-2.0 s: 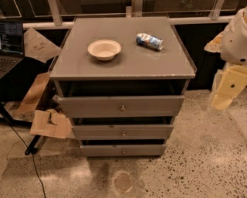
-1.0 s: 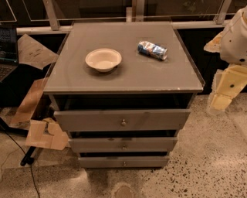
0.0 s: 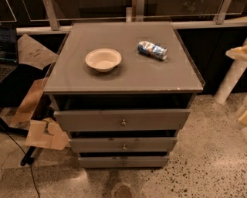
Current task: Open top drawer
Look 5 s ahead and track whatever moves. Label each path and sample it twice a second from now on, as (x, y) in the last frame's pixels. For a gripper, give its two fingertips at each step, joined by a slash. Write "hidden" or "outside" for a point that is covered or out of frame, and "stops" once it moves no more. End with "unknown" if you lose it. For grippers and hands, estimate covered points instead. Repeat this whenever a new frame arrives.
robot gripper: (226, 53)/(235, 127) (206, 62)/(216, 131) (194, 66)/(203, 135) (186, 72)/(193, 139) (181, 80)/(179, 145) (176, 88)/(165, 150) (170, 96)/(157, 150) (163, 106)/(154, 142) (159, 116)/(155, 130) (157, 121)/(156, 125) (156, 123)/(155, 126)

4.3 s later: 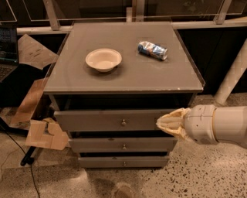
robot gripper: (157, 121)/(156, 124) (157, 122)/(156, 125) (156, 123)/(155, 126) (155, 123)/(154, 126) (155, 118)/(154, 121) (156, 113)/(155, 115) (158, 108)/(157, 111) (160, 104)/(158, 106) (159, 101)/(157, 104) stops

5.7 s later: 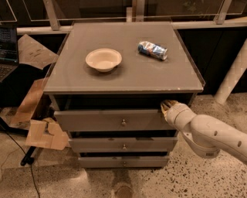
robot gripper: (162, 102)/(161, 104) (160, 102)/(159, 104) (158, 102)/(157, 104) (154, 103)/(152, 105) (154, 103)/(152, 105) (155, 103)/(153, 106) (158, 103)/(156, 106) stops

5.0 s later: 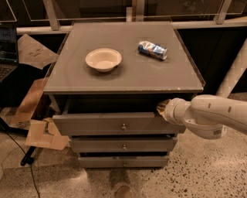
gray top drawer: (122, 116) (122, 116) (122, 116) (122, 117) (122, 118) (122, 118) (122, 121) (122, 124) (122, 125) (122, 127) (122, 129)
robot gripper: (158, 105)/(156, 108) (157, 105)/(156, 108) (158, 106)/(156, 109) (159, 107)/(157, 110) (159, 108)/(158, 111) (159, 109)/(158, 112) (163, 115)/(161, 117) (167, 120)/(165, 123) (167, 123)/(166, 126) (168, 126)/(166, 128) (174, 116)/(163, 135)

